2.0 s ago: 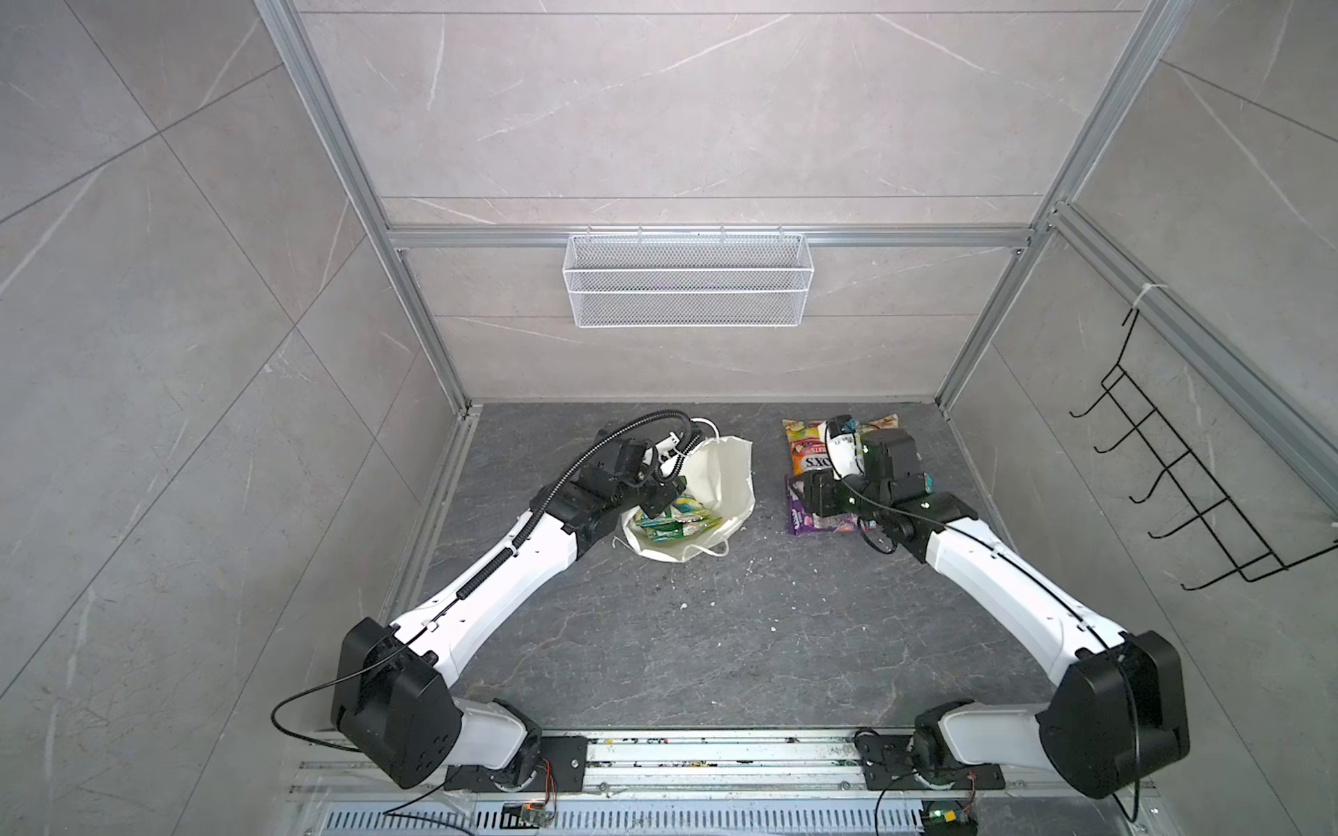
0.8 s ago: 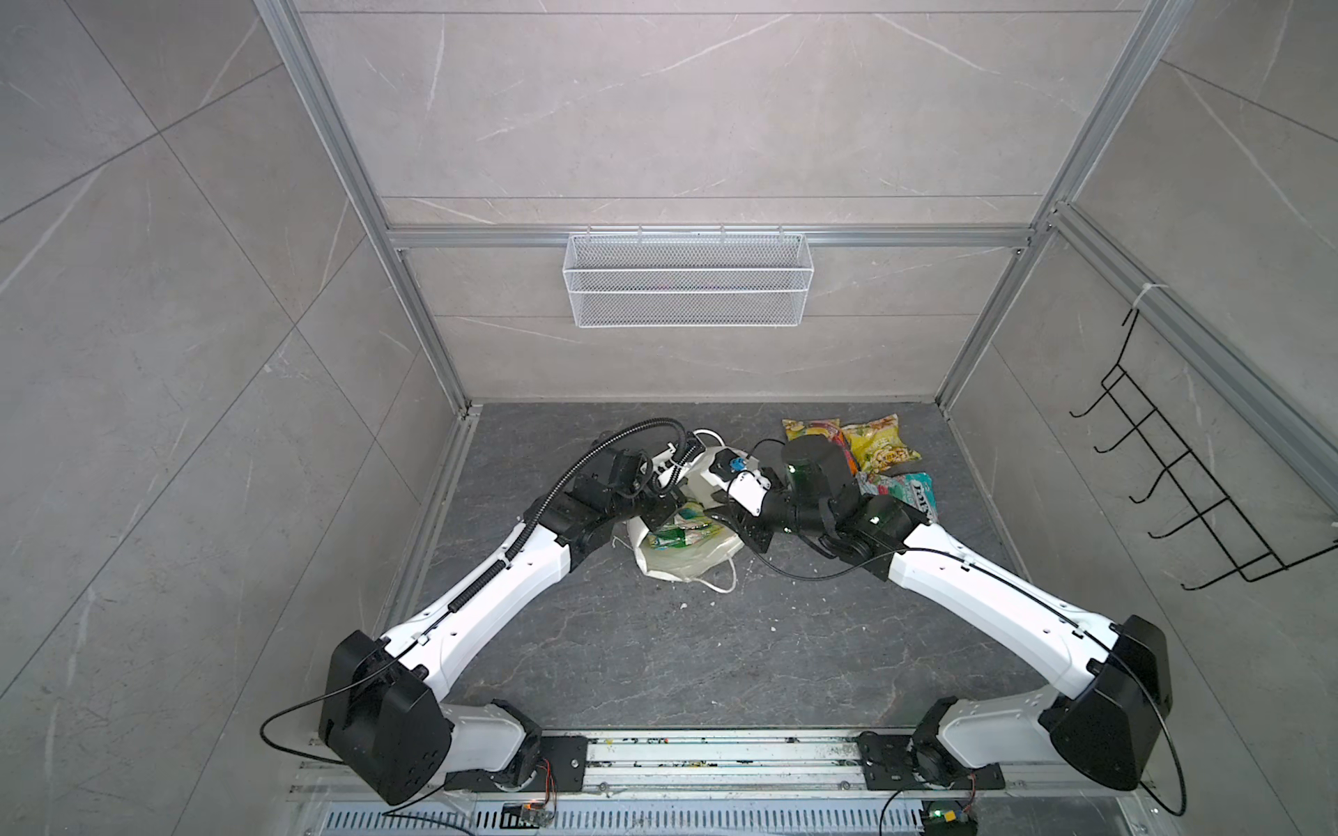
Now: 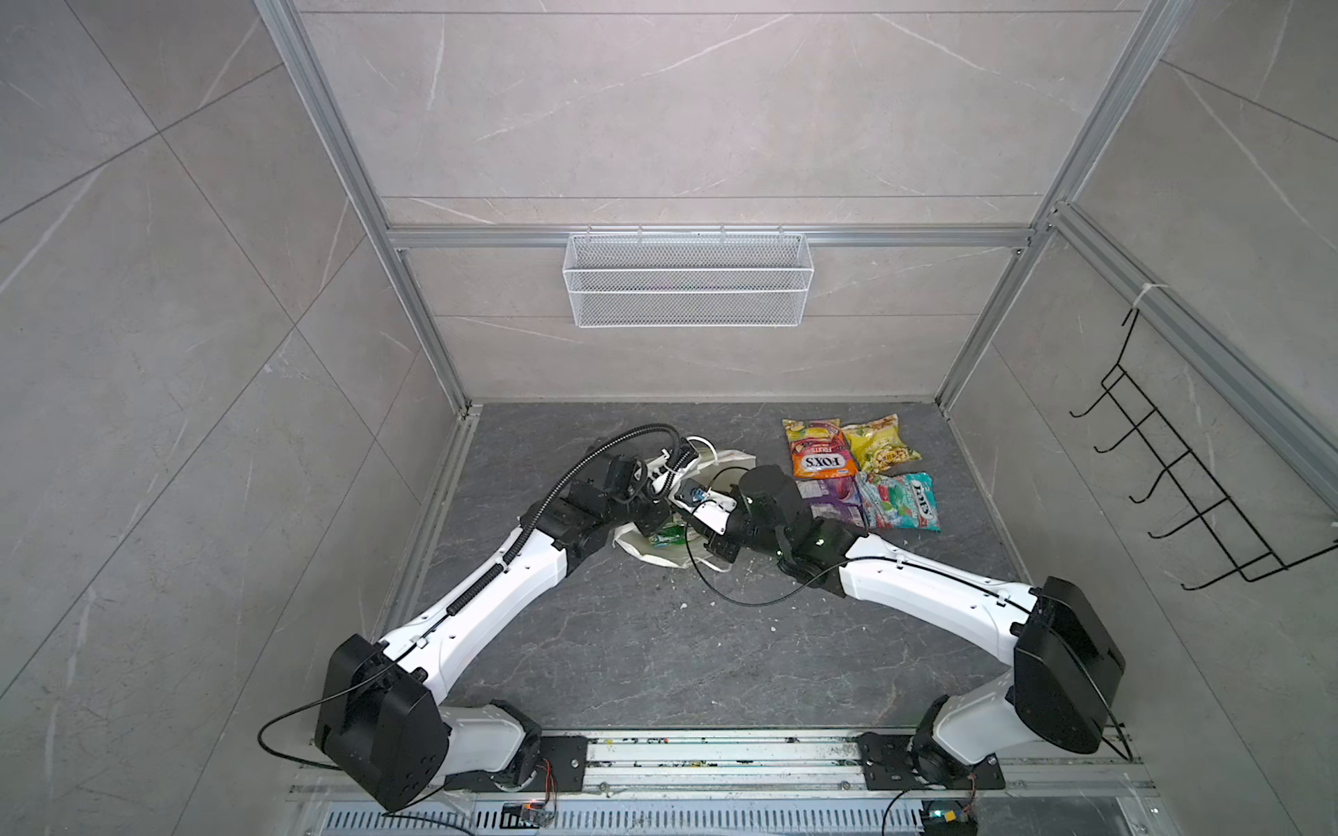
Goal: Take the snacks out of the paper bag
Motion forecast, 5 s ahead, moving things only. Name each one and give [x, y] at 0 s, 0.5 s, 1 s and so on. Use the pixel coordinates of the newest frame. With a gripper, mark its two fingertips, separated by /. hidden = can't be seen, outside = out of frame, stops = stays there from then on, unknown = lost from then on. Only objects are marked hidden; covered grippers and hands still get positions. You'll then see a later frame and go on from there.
robot's right gripper: [684, 520]/[690, 507] [688, 537]/[693, 522] [691, 545]/[695, 530] [685, 546]/[689, 524] [685, 543]/[688, 518] [686, 541]/[690, 517] [682, 527]/[684, 519] [682, 515]/[682, 514] [692, 522]/[692, 522] [698, 531]/[698, 530] [693, 558]/[697, 533]

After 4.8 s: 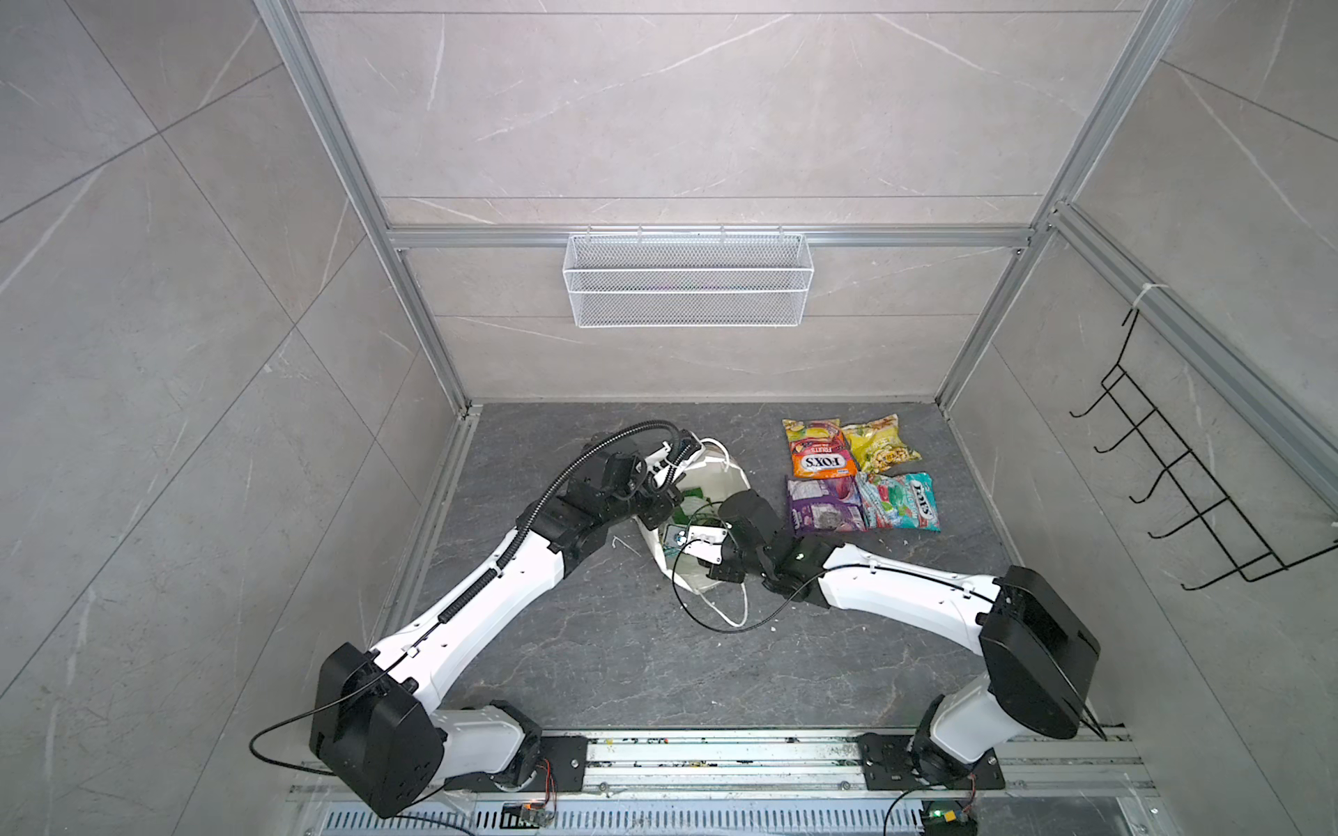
green-yellow candy packet: [688, 522] [690, 522] [692, 522] [690, 522] [689, 526] [688, 531] [698, 529] [737, 514] [792, 501] [831, 504] [819, 525]
robot's right gripper: [696, 546]/[699, 530] [688, 562]/[693, 529] [681, 538]/[683, 528] [686, 525]/[686, 524] [699, 534]/[699, 534] [709, 531]/[709, 530] [723, 519]/[723, 519] [762, 511]/[762, 511] [824, 492]/[824, 492] [866, 502]/[867, 502] [821, 510]/[821, 510]

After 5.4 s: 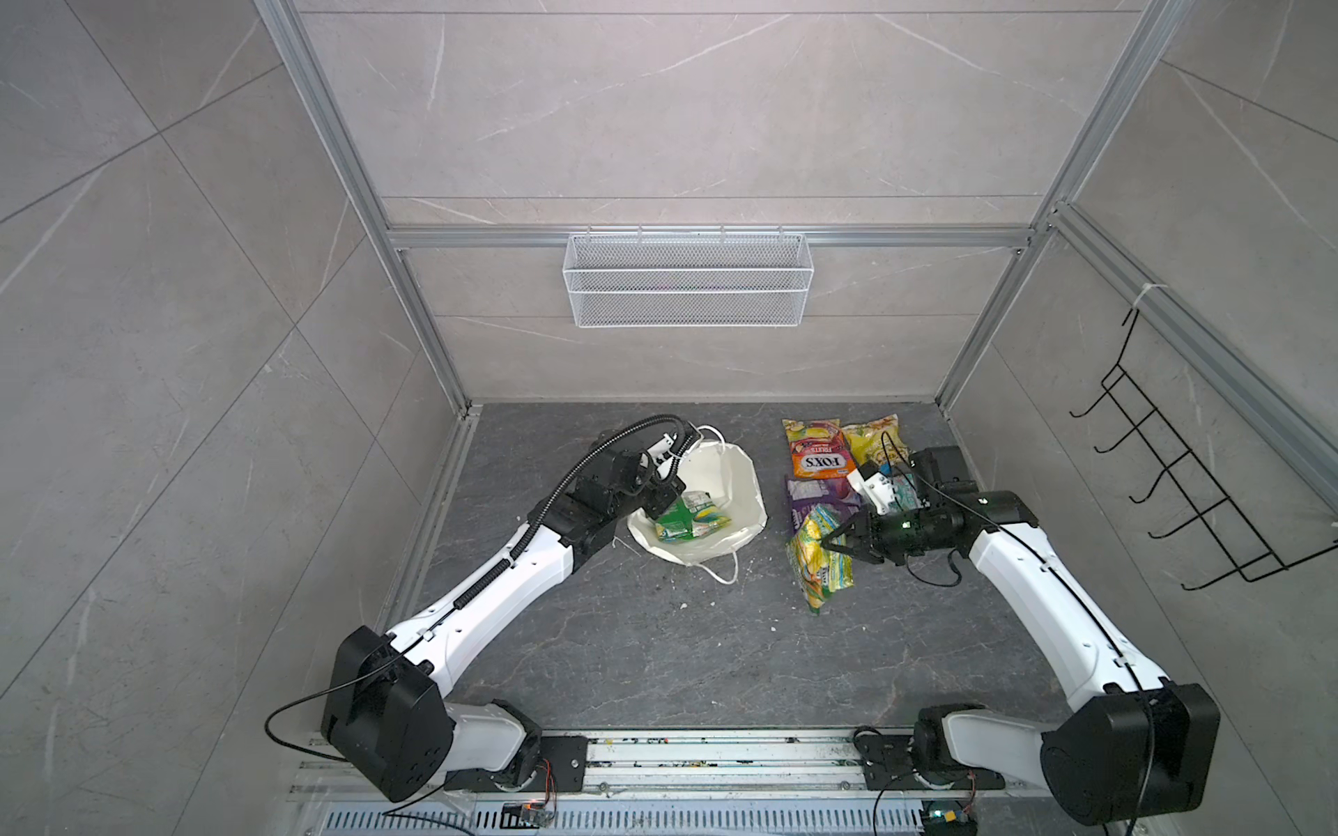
green-yellow candy packet: [822, 558] [843, 581] [875, 582] [894, 574] [903, 571] [908, 573] [918, 572] stops
robot's right gripper: [824, 545]/[824, 545] [850, 568]/[850, 568] [903, 564]/[903, 565] [916, 537]/[934, 537] [864, 540]/[904, 545] [860, 574]/[891, 577] [880, 575]/[905, 575] [859, 514]/[886, 516] [742, 526]/[747, 519] [698, 549]/[701, 542] [687, 552]/[690, 539]

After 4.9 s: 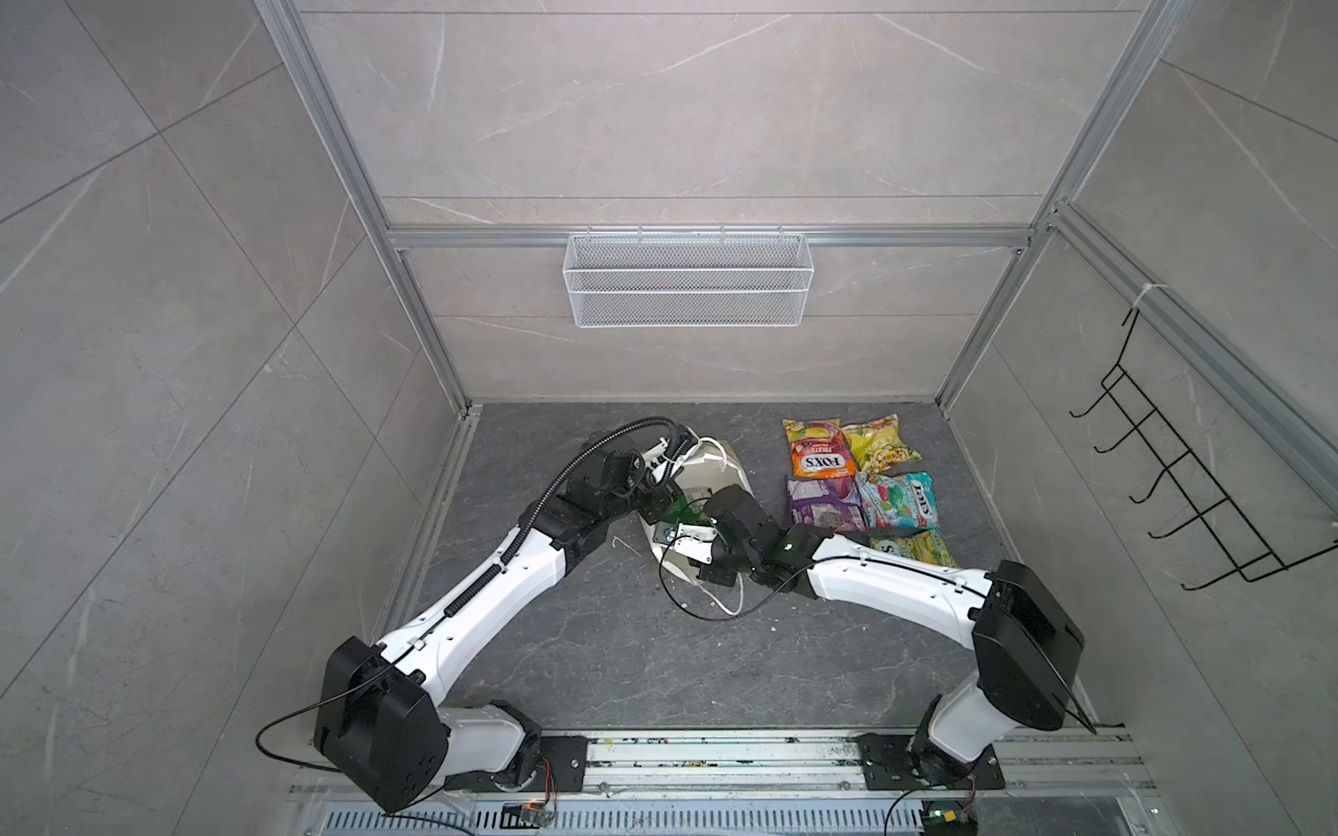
green-yellow candy packet: [688, 512] [688, 512] [688, 512] [687, 511] [686, 510] [684, 507] [680, 498] [678, 505] [670, 523] stops
robot's right gripper: [687, 552]/[690, 539] [695, 539]/[697, 528] [698, 540]/[701, 526] [692, 544]/[695, 523] [692, 549]/[695, 524] [683, 538]/[685, 514] [679, 514]/[679, 510] [677, 511]/[677, 511] [684, 526]/[684, 526] [690, 535]/[690, 535] [691, 516]/[691, 516]

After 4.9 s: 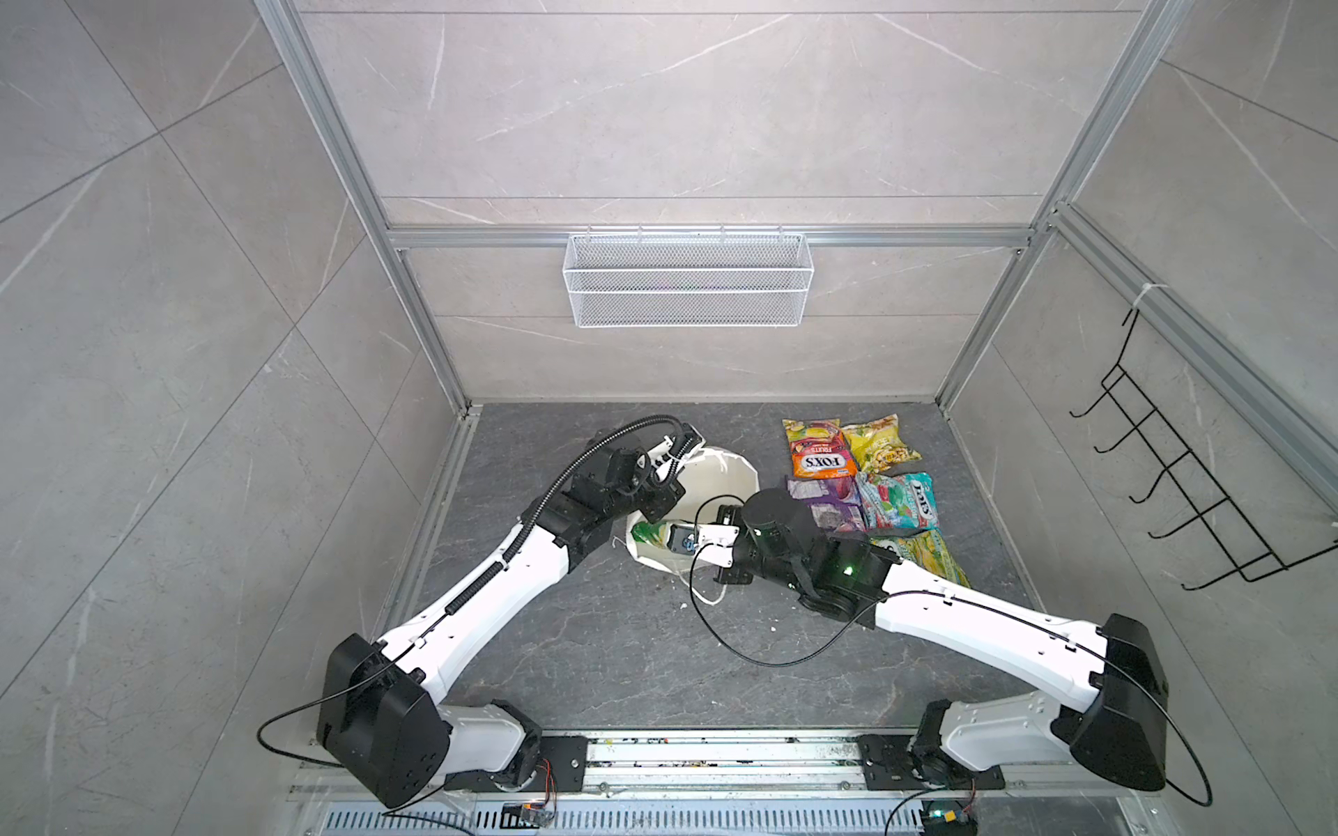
white paper bag: [690, 508] [692, 470] [671, 466] [623, 443] [619, 442] stops
green-yellow candy packet: [669, 535] [675, 502] [707, 410] [786, 382] [811, 415] [823, 441] [814, 456] [788, 482] [793, 521] [802, 557] [815, 570]
robot's left gripper: [677, 466]/[678, 468] [663, 434]/[665, 435] [644, 428]/[646, 429] [589, 423]/[590, 423] [575, 431]/[577, 431] [566, 436]/[590, 429] [545, 418]/[582, 410] [611, 424]/[649, 441] [692, 520]/[716, 548] [698, 535]/[722, 563] [693, 535]/[717, 561]
robot's right gripper: [693, 528]/[693, 528] [704, 477]/[704, 476] [748, 397]/[749, 397] [819, 376]/[819, 376] [849, 400]/[849, 400] [837, 438]/[838, 438] [828, 449]/[828, 449] [800, 466]/[800, 466] [803, 503]/[803, 503] [812, 547]/[812, 547] [838, 556]/[838, 557]

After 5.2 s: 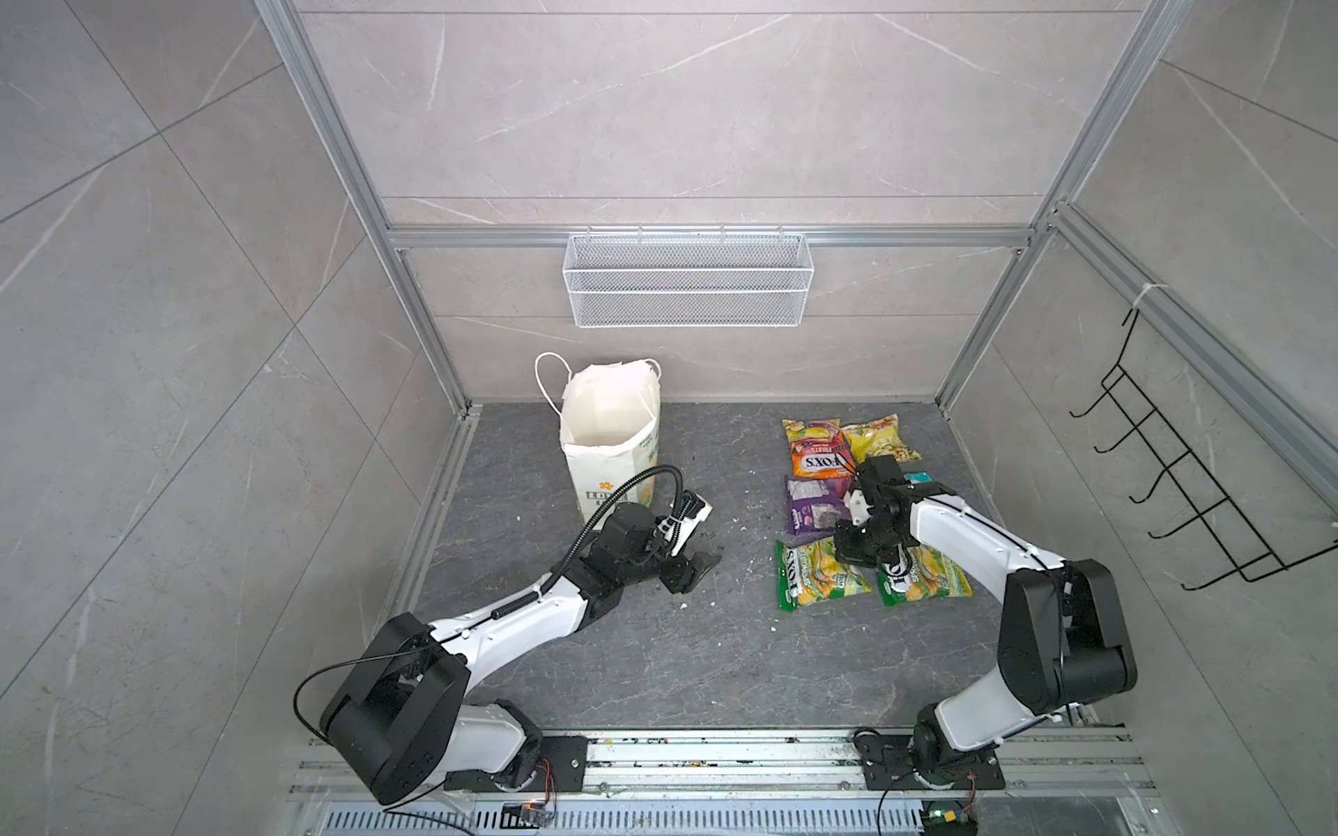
robot's left gripper: [694, 533]/[718, 558] [694, 530]/[719, 555] [691, 527]/[716, 552] [691, 525]/[716, 550] [681, 516]/[707, 542] [592, 509]/[636, 532] [489, 562]/[542, 552] [488, 542]/[540, 534] [503, 544]/[555, 539] [494, 530]/[545, 522] [487, 536]/[539, 525]
robot's right gripper: [843, 560]/[844, 560] [852, 563]/[873, 565] [809, 561]/[843, 561] [811, 579]/[839, 579] [814, 570]/[840, 567] [823, 495]/[861, 495] [843, 514]/[884, 515] [852, 521]/[893, 524] [847, 521]/[899, 523] [846, 518]/[897, 519] [846, 511]/[895, 513]

